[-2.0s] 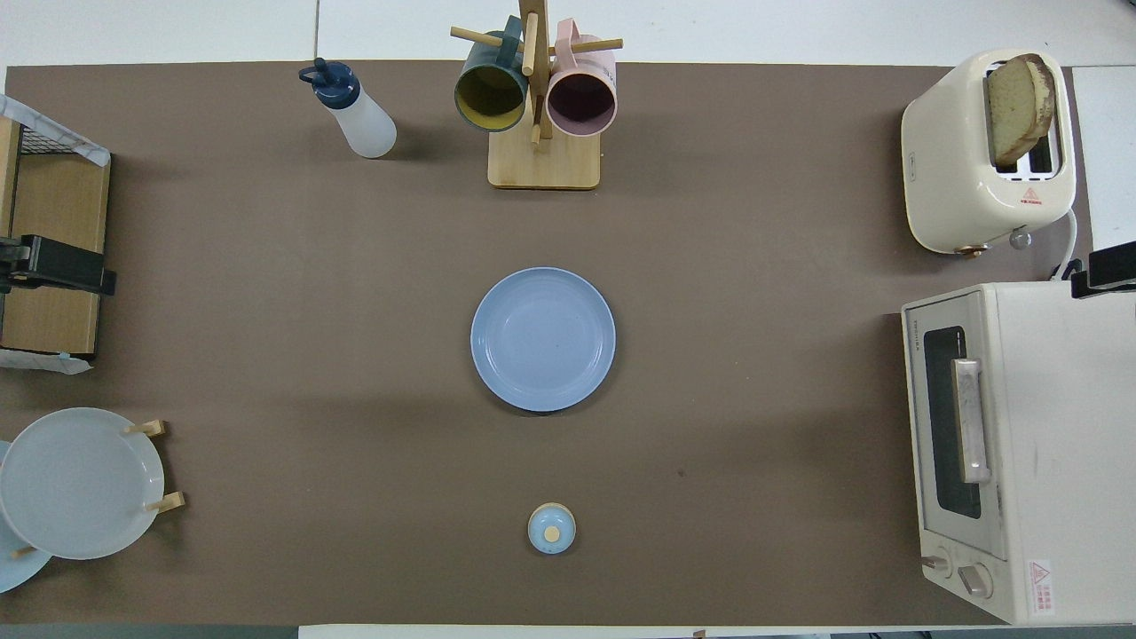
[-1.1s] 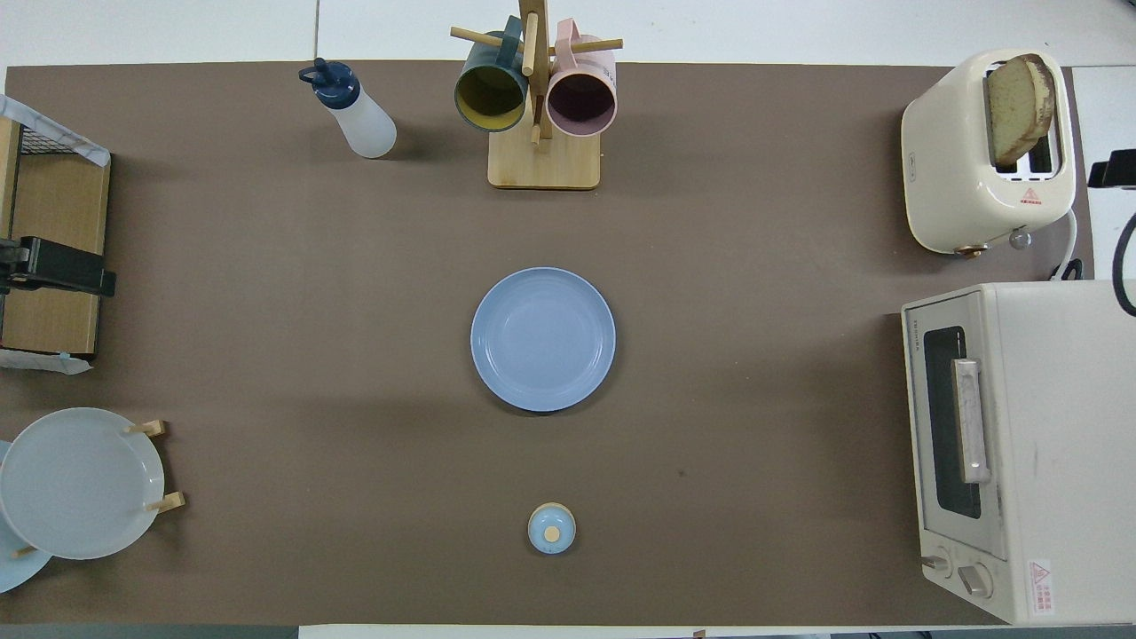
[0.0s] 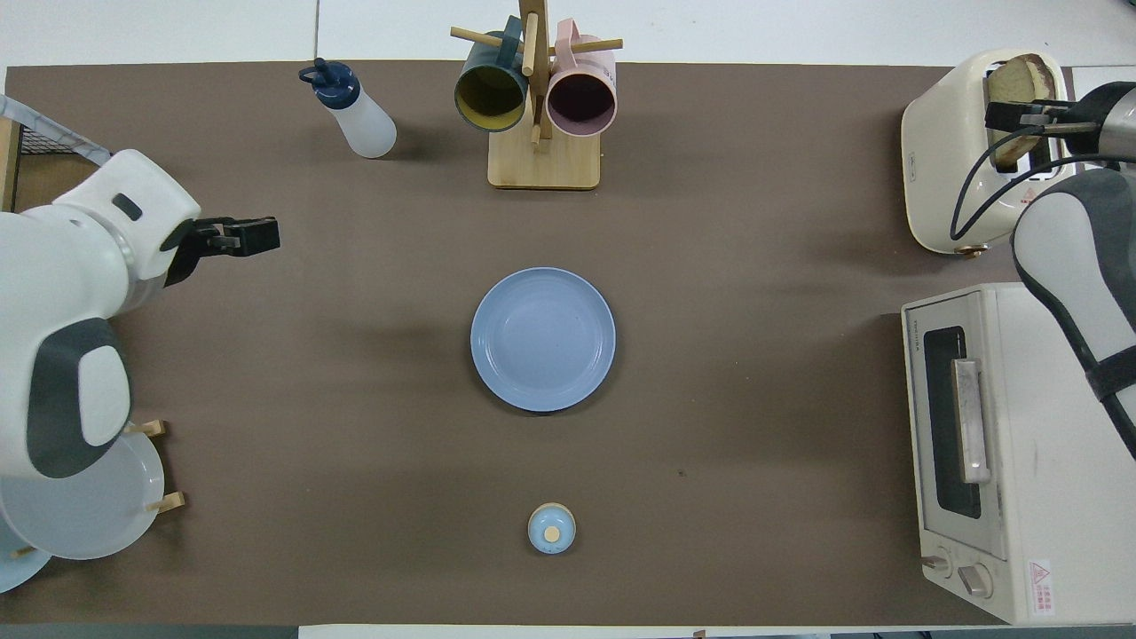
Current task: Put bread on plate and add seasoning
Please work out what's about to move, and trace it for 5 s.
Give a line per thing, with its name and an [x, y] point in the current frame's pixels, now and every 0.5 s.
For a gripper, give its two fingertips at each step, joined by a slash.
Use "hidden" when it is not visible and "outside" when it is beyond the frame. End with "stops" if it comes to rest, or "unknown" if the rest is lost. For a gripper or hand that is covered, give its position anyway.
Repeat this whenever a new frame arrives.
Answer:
slice of bread: [1017, 112] [1032, 104] [966, 87] [732, 176] [564, 269] [516, 314] [519, 322] [530, 324] [549, 334] stops
robot's left gripper: [267, 222]/[188, 221] [364, 214]/[297, 212] [383, 206]/[320, 204] [388, 161]/[325, 164] [390, 129]/[328, 133] [380, 116]/[318, 121] [381, 117]/[319, 121] [378, 113]/[315, 118] [383, 115]/[320, 119] [378, 111]/[342, 112] [372, 103]/[340, 105]
robot's right gripper: [1058, 110]/[991, 109] [1067, 104]/[1056, 105] [995, 79]/[986, 83] [762, 169]/[754, 170] [561, 282]/[554, 281] [532, 320]/[526, 319] [528, 334]/[523, 334] [566, 332]/[561, 331] [582, 349]/[574, 348] [614, 349]/[557, 336] [622, 319]/[557, 302]

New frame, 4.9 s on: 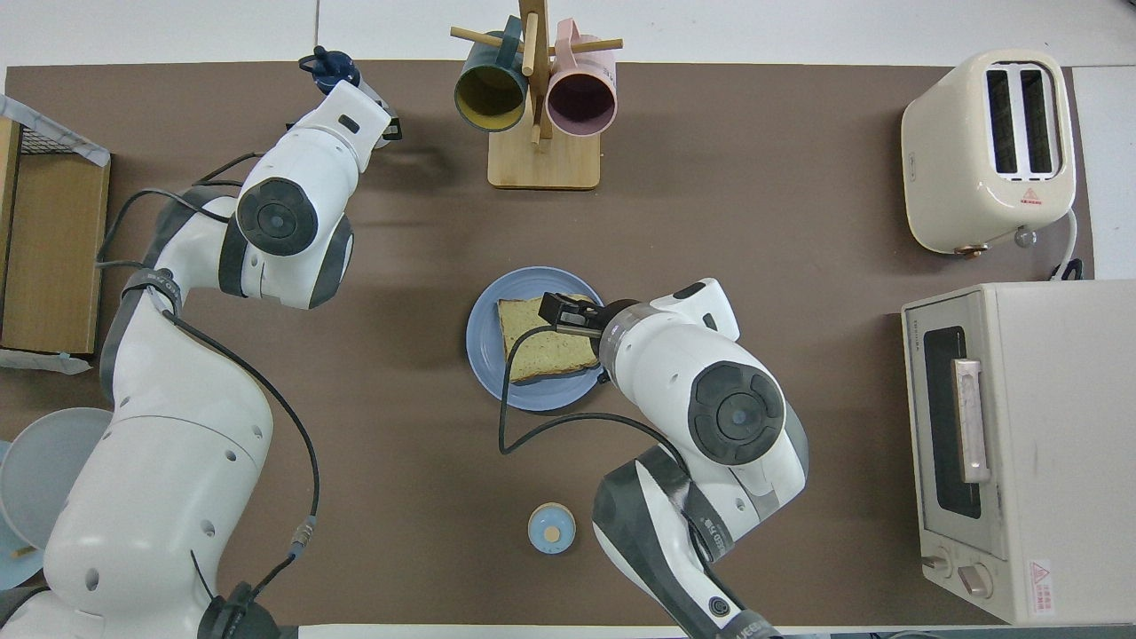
seasoning bottle with blue cap: [355, 101] [303, 120] [241, 208] [321, 333] [368, 395] stops
robot's left gripper: [375, 104]/[341, 106] [321, 132]/[289, 127] [229, 267]/[207, 235] [333, 401]/[326, 366] [370, 422]/[361, 387] stops
robot's right gripper: [623, 321]/[559, 305] [626, 307]/[556, 287] [565, 306]/[497, 265] [490, 298]/[433, 230] [441, 347]/[391, 306] [456, 377]/[404, 345] [451, 359]/[409, 337] [440, 370]/[397, 352] [434, 367]/[402, 354] [420, 360]/[410, 355] [436, 317]/[431, 314]

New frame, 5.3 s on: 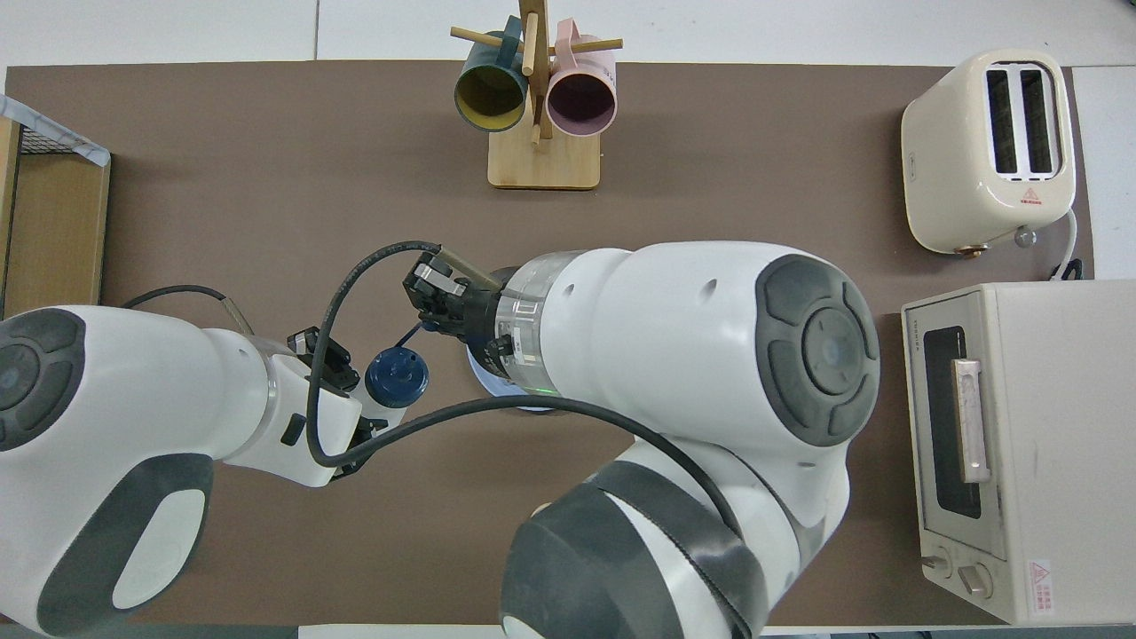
seasoning bottle with blue cap: [375, 398] [353, 390] hidden [408, 314] [415, 291] [464, 294] [454, 285] [462, 290] [466, 290] [435, 272] [466, 296]
robot's left gripper: [376, 420]/[365, 385] [346, 412]/[335, 378] [370, 360]/[361, 326] [401, 322]/[402, 290] [408, 310]/[417, 279] [452, 300]/[467, 271] [441, 298]/[456, 270] [446, 292]/[462, 264] [443, 292]/[458, 264] [426, 277]/[440, 249] [446, 300]/[460, 273]
robot's right gripper: [444, 321]/[432, 312] [644, 303]/[570, 265] [973, 281]/[878, 264] [1123, 292]/[1017, 284] outside/[1044, 280] outside/[1047, 277] outside/[1048, 279] outside/[1053, 280] outside/[1053, 280] outside/[1049, 280] outside/[1043, 281]

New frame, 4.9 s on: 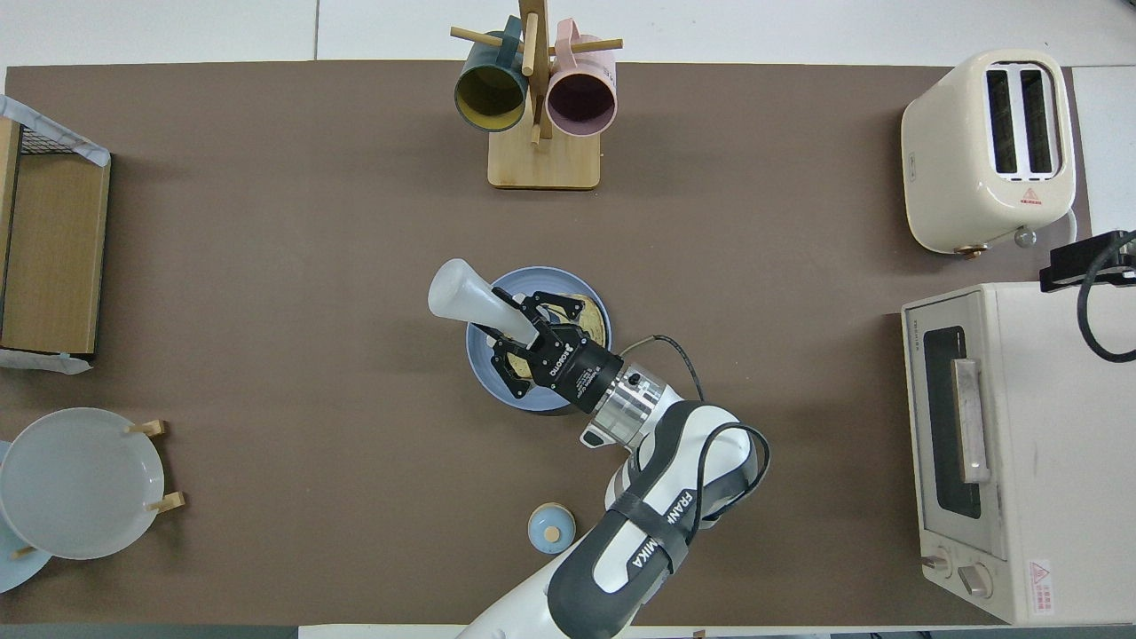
seasoning bottle with blue cap: [492, 309] [413, 264] [371, 205] [295, 109] [313, 85] [344, 96] [362, 108] stops
robot's left gripper: [472, 314]/[489, 288] [396, 282]/[404, 253] [329, 244]/[301, 215] [308, 117]/[271, 106] [331, 90]/[299, 86] [358, 101]/[329, 96] [379, 118]/[351, 113] [380, 121]/[355, 116] [396, 138]/[339, 129] [387, 166]/[325, 158] [336, 225]/[260, 214]

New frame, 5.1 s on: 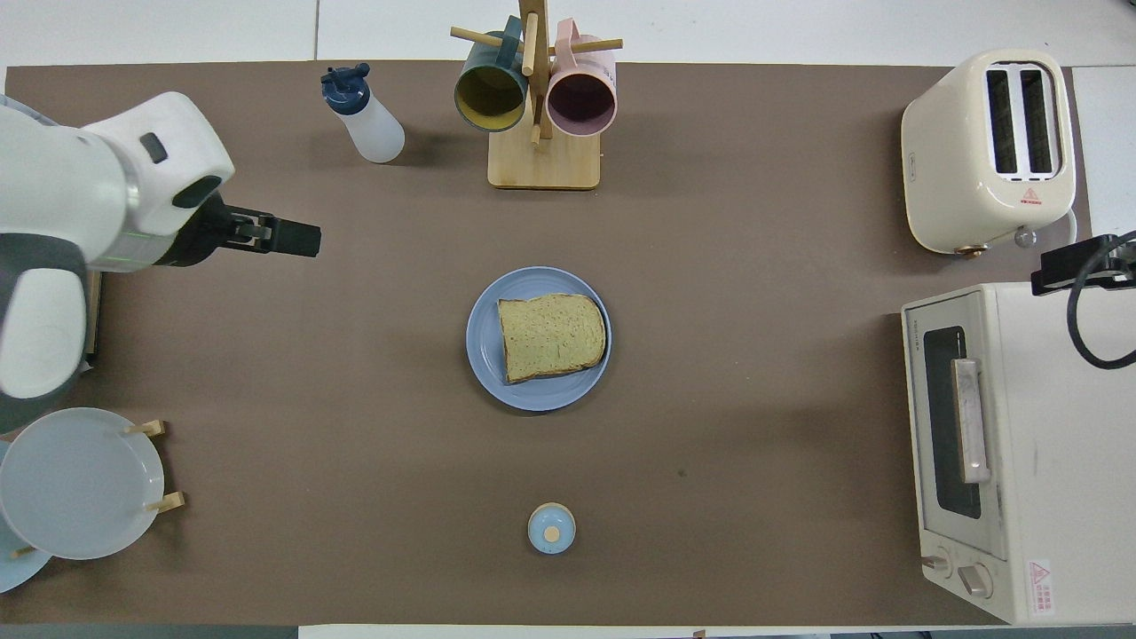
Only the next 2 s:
robot's left gripper: [313, 237]/[233, 224] [141, 312]/[42, 284] [62, 331]/outside [58, 302]/outside [103, 292]/[4, 285]

